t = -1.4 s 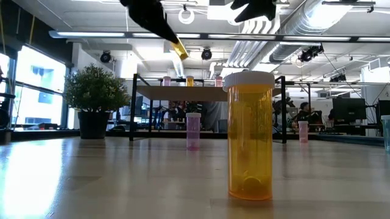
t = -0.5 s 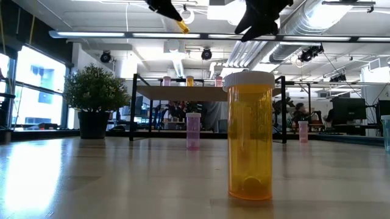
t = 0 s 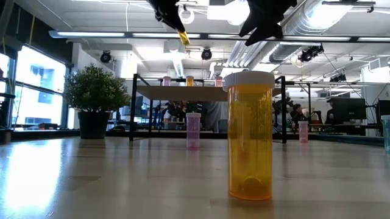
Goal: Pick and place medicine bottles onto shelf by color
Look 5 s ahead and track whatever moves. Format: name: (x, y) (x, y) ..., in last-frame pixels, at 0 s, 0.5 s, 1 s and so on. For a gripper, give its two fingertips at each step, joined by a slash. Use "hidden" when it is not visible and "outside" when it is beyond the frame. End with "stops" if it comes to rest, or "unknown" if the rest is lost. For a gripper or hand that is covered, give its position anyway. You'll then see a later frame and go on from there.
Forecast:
small orange pill bottle: (182, 35) (184, 49) (187, 64) (189, 78) stops
robot's left gripper: (182, 32)/(183, 31) (183, 55)/(184, 54) (188, 66)/(188, 65) (189, 71)/(189, 70) (188, 75)/(188, 75) (188, 76)/(188, 75) stops

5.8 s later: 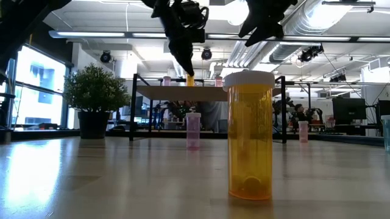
robot's left gripper: (192, 75)/(191, 75) (192, 75)/(191, 74) (191, 61)/(190, 60) (186, 31)/(183, 24) (170, 21)/(164, 8) (153, 16)/(145, 2) (147, 25)/(139, 13) (147, 24)/(140, 12) (148, 30)/(143, 21) stops
robot's right gripper: (240, 37)/(246, 46) (240, 37)/(246, 46) (240, 37)/(246, 46) (245, 32)/(249, 41) (257, 33)/(260, 39) (268, 52)/(271, 54) (294, 79)/(298, 79) (291, 62)/(302, 71) (270, 76)/(285, 88) (251, 100)/(268, 112) (243, 118)/(260, 125)

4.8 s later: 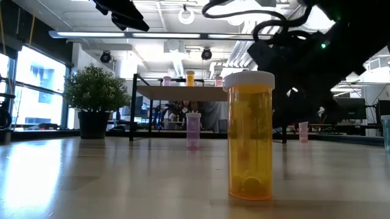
blue pill bottle: hidden hidden hidden hidden hidden hidden hidden (259, 39) (256, 62) hidden hidden
robot's left gripper: (148, 30)/(143, 21) (148, 30)/(143, 22) (147, 31)/(141, 23) (147, 32)/(141, 23) (147, 32)/(141, 23) (147, 31)/(141, 23) (154, 22)/(150, 14) (157, 20)/(153, 13) stops
robot's right gripper: (248, 118)/(265, 126) (239, 115)/(256, 120) (232, 118)/(249, 123) (236, 121)/(246, 124) (236, 120)/(245, 122) (234, 89)/(242, 93) (244, 43)/(250, 46) (255, 32)/(260, 34) (251, 56)/(256, 57) (248, 74)/(253, 75) (249, 78)/(254, 79)

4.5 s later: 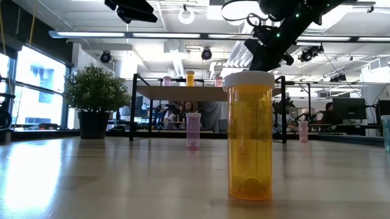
robot's left gripper: (157, 21)/(153, 13) (157, 21)/(153, 13) (157, 21)/(153, 14) (157, 21)/(153, 14) (157, 21)/(153, 14) (157, 20)/(153, 14) (156, 21)/(153, 12) (157, 27)/(153, 15) (151, 39)/(151, 29) (157, 68)/(163, 61) (168, 90)/(178, 88)
robot's right gripper: (248, 74)/(253, 75) (249, 78)/(254, 79) (248, 79)/(254, 80) (249, 80)/(255, 82) (246, 78)/(256, 80) (246, 63)/(255, 66) (247, 41)/(254, 48) (250, 26)/(255, 37) (254, 15)/(259, 28) stops

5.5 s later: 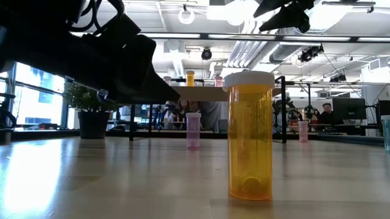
purple pill bottle: (193, 131) (193, 131) (193, 131) (193, 131) (192, 131) (192, 130) (193, 107) (189, 64) (177, 52) (169, 66) (161, 77)
robot's left gripper: (168, 100)/(179, 98) (176, 114)/(188, 114) (187, 118)/(200, 119) (191, 122)/(204, 122) (194, 123)/(202, 123) (195, 123)/(201, 123) (196, 105)/(202, 105) (192, 48)/(198, 45) (177, 41)/(182, 40) (169, 60)/(174, 59) (161, 72)/(166, 72)

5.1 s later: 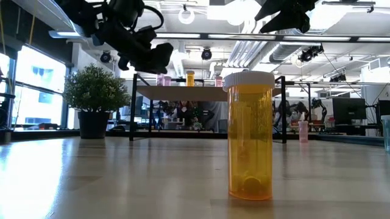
robot's left gripper: (161, 72)/(166, 72) (163, 77)/(169, 77) (165, 77)/(171, 76) (164, 77)/(169, 77) (164, 77)/(169, 77) (164, 79)/(169, 78) (163, 79)/(170, 78) (162, 76)/(171, 76) (166, 69)/(175, 68) (168, 57)/(177, 56) (160, 39)/(168, 35)
robot's right gripper: (256, 19)/(261, 31) (255, 18)/(260, 30) (255, 18)/(260, 30) (255, 18)/(260, 30) (255, 18)/(260, 30) (255, 18)/(260, 30) (255, 18)/(260, 30) (255, 18)/(260, 30) (255, 18)/(260, 30) (256, 19)/(261, 31) (260, 29)/(264, 41)

